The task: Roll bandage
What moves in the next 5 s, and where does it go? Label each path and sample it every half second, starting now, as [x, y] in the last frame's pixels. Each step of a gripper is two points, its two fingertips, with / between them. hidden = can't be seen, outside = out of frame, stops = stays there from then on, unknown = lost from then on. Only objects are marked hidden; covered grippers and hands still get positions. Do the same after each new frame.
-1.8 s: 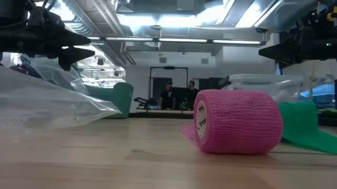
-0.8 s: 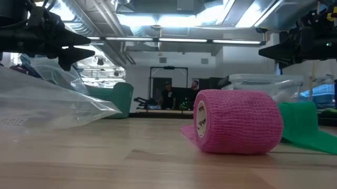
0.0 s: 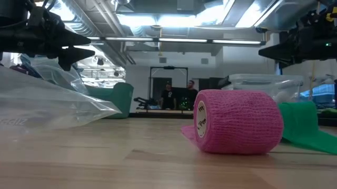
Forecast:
green bandage roll: [303, 126] [303, 126] [303, 126] [303, 126] [303, 126] [303, 126] [304, 127] [302, 125] [299, 124] [297, 123] [296, 126]
robot's right gripper: [258, 54]/[258, 55] [263, 50]/[260, 54] [283, 48]/[275, 64] [294, 67]/[291, 84] [301, 75]/[302, 94] [302, 93]/[305, 112] [304, 111]/[306, 129] [282, 106]/[284, 123] [282, 113]/[282, 114] [279, 104]/[279, 106] [271, 101]/[270, 113]

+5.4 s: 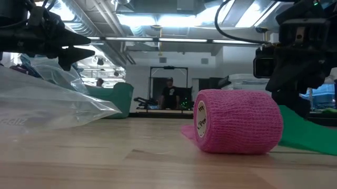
green bandage roll: [295, 128] [296, 128] [298, 128] [276, 113] [254, 99] [215, 76] [196, 62] [184, 50] [175, 42] [173, 38] [175, 35]
pink bandage roll: [237, 122] [238, 121] [239, 121] [234, 121] [230, 122] stops
robot's left gripper: [95, 55]/[91, 45] [95, 55]/[91, 45] [95, 55]/[91, 45] [95, 55]/[91, 45] [94, 55]/[91, 44] [95, 58]/[95, 44] [95, 59]/[96, 44] [107, 46]/[105, 30] [140, 53]/[144, 43] [151, 59]/[157, 50] [158, 64]/[164, 56]
robot's right gripper: [267, 96]/[267, 118] [268, 110]/[267, 131] [267, 119]/[267, 122] [258, 108]/[258, 108] [236, 77]/[236, 77] [217, 56]/[217, 56] [202, 33]/[202, 33] [194, 9]/[194, 9] [194, 15]/[194, 15] [194, 9]/[194, 9] [193, 8]/[193, 8]

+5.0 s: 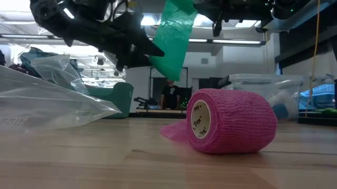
green bandage roll: [175, 35] [173, 34] [172, 34] [174, 36] [176, 39] [175, 36] [174, 32] [173, 34] [174, 38] [178, 27] [183, 26]
robot's left gripper: [158, 64]/[164, 56] [159, 68]/[164, 63] [151, 68]/[151, 68] [145, 47]/[145, 47] [159, 29]/[159, 29] [167, 17]/[167, 17] [174, 23]/[174, 23] [177, 17]/[180, 7] [184, 22]/[187, 9] [179, 36]/[184, 25] [173, 42]/[180, 33]
robot's right gripper: [193, 8]/[193, 8] [194, 3]/[194, 3] [199, 5]/[199, 5] [207, 29]/[207, 29] [202, 42]/[202, 42] [191, 48]/[191, 48] [187, 47]/[187, 47] [186, 44]/[186, 44] [184, 41]/[184, 41] [187, 30]/[187, 30] [196, 15]/[196, 15]

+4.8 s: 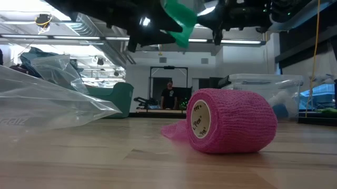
green bandage roll: [181, 21] [186, 34] [185, 30] [183, 26] [185, 27] [186, 27] [181, 30] [179, 35] [175, 57] [181, 62] [200, 65]
robot's left gripper: [175, 40]/[181, 31] [174, 36]/[181, 27] [174, 40]/[179, 34] [171, 43]/[171, 43] [170, 32]/[170, 32] [172, 16]/[172, 16] [176, 11]/[176, 11] [175, 20]/[178, 16] [176, 10]/[180, 3] [176, 4]/outside [172, 36]/[176, 30]
robot's right gripper: [194, 19]/[194, 19] [198, 30]/[198, 30] [198, 27]/[198, 27] [201, 21]/[201, 21] [204, 33]/[204, 33] [201, 42]/[201, 42] [189, 51]/[189, 51] [186, 51]/[186, 51] [186, 52]/[186, 52] [191, 55]/[191, 55] [222, 63]/[222, 63]

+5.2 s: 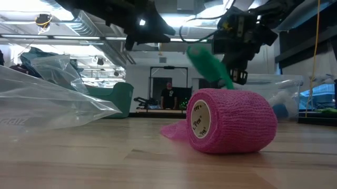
green bandage roll: [209, 66] [194, 93] [198, 106] [203, 112] [208, 113] hidden hidden hidden hidden [274, 113] [265, 110]
robot's left gripper: [171, 40]/[175, 33] [171, 38]/[175, 32] [171, 37]/[175, 30] [171, 37]/[175, 30] [169, 42]/[173, 35] [166, 48]/[172, 39] [166, 48]/[172, 38] [158, 16]/[162, 6] [153, 10]/outside [170, 29]/[174, 19] [211, 56]/[216, 48]
robot's right gripper: [220, 70]/[220, 70] [203, 78]/[203, 78] [205, 98]/[205, 98] [218, 108]/[218, 108] [231, 112]/[231, 112] [238, 109]/[236, 113] [265, 103]/[261, 115] [257, 84]/[251, 97] [287, 88]/[279, 100] [285, 88]/[276, 100] [271, 84]/[263, 96]

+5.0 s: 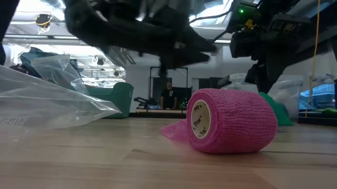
green bandage roll: [265, 110] [263, 110] hidden hidden hidden hidden [255, 114] hidden hidden hidden hidden
robot's left gripper: [211, 56]/[216, 48] [241, 86]/[246, 84] [236, 104]/[239, 103] [251, 86]/[255, 83] [259, 71]/[269, 60] [247, 86]/[257, 79] [231, 108]/[240, 104] [228, 111]/[238, 108] [228, 111]/[238, 108] [228, 112]/[238, 109] [235, 107]/[245, 102]
robot's right gripper: [271, 84]/[263, 96] [266, 81]/[258, 94] [259, 77]/[251, 91] [257, 76]/[249, 89] [251, 74]/[244, 85] [268, 76]/[260, 87] [272, 69]/[263, 84] [276, 45]/[264, 63] [281, 10]/[267, 30] outside outside

